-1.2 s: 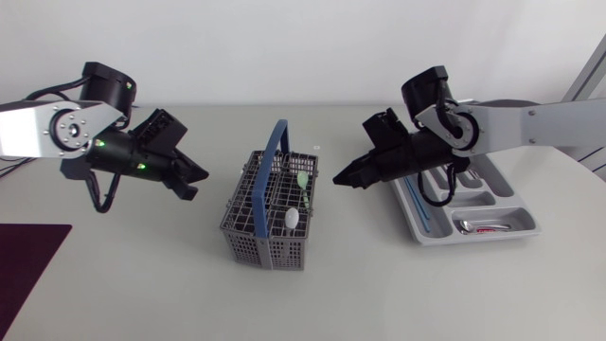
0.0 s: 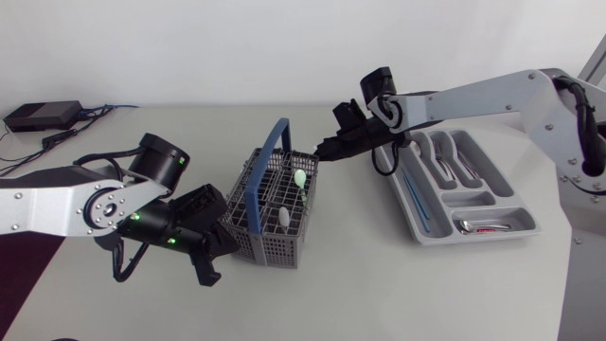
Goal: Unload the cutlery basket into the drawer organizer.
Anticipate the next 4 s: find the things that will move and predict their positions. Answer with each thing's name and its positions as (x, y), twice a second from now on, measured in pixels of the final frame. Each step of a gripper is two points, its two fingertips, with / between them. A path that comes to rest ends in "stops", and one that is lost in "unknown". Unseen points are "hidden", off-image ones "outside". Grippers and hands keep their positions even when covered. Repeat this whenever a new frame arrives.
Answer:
gray cutlery basket with blue handle: (271, 202) (266, 197) (277, 195) (280, 192) stops
robot's left gripper: (237, 254)/(239, 259) (220, 230)/(222, 233) (224, 204)/(226, 207) (230, 191)/(233, 195) (212, 192)/(219, 199) (200, 175)/(223, 209) (212, 185)/(235, 220) (222, 180)/(244, 213) (226, 179)/(244, 206)
robot's right gripper: (311, 160)/(311, 160) (324, 174)/(324, 174) (336, 194)/(336, 194) (336, 206)/(336, 206) (344, 209)/(363, 201) (359, 211)/(388, 196) (360, 212)/(390, 197) (362, 214)/(392, 198) (366, 214)/(397, 197)

